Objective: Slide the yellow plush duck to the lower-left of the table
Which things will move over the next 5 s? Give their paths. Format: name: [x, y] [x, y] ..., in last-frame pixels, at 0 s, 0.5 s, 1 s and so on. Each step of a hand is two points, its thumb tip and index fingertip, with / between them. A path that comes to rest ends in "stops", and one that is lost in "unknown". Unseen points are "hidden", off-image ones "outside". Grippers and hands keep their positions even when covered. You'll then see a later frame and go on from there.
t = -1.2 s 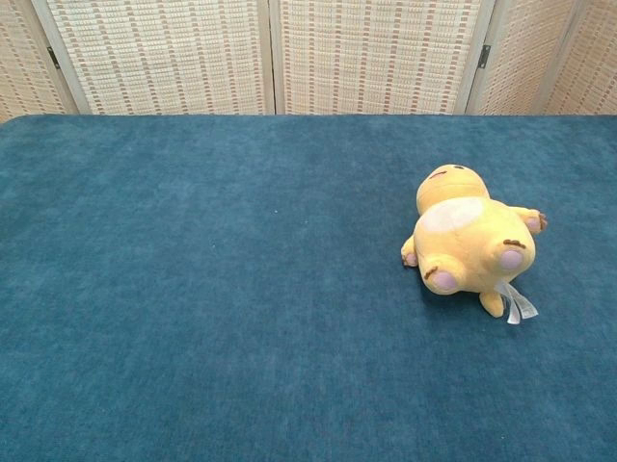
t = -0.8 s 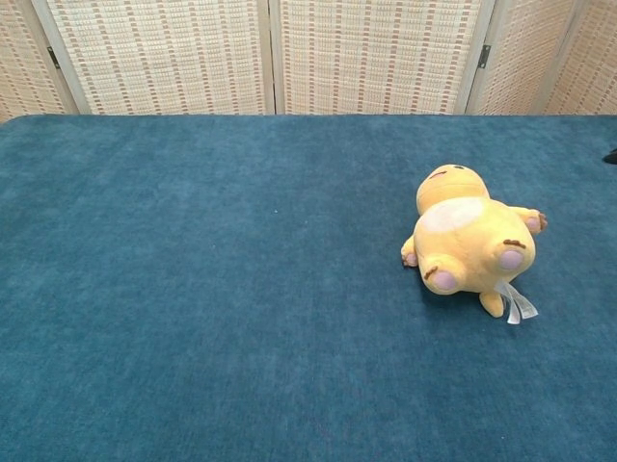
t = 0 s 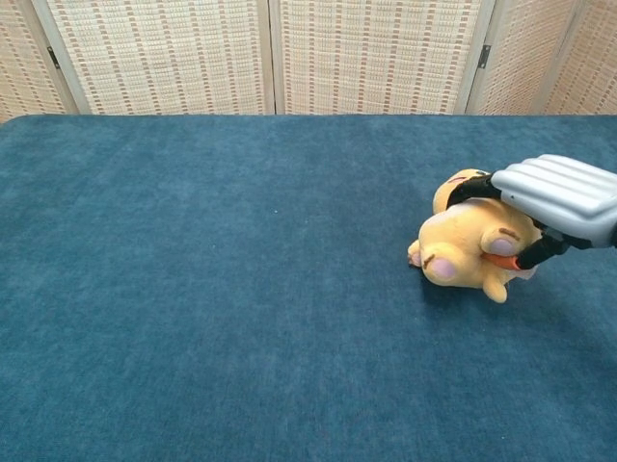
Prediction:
yellow plush duck: [474, 234] [303, 251] [216, 322] [228, 322] [228, 322] [228, 323] [221, 317] [155, 280] [9, 265] [12, 295] [11, 302]
right robot hand: [483, 255]/[448, 208] [320, 285]/[269, 223] [251, 352]/[188, 281] [328, 345]/[234, 216] outside outside outside outside outside outside outside
left robot hand: outside outside outside outside [33, 317]/[103, 203] [173, 377]/[264, 264] [207, 373]/[284, 276] [156, 312]/[197, 245] [0, 289]/[24, 223] [0, 333]/[43, 245] outside

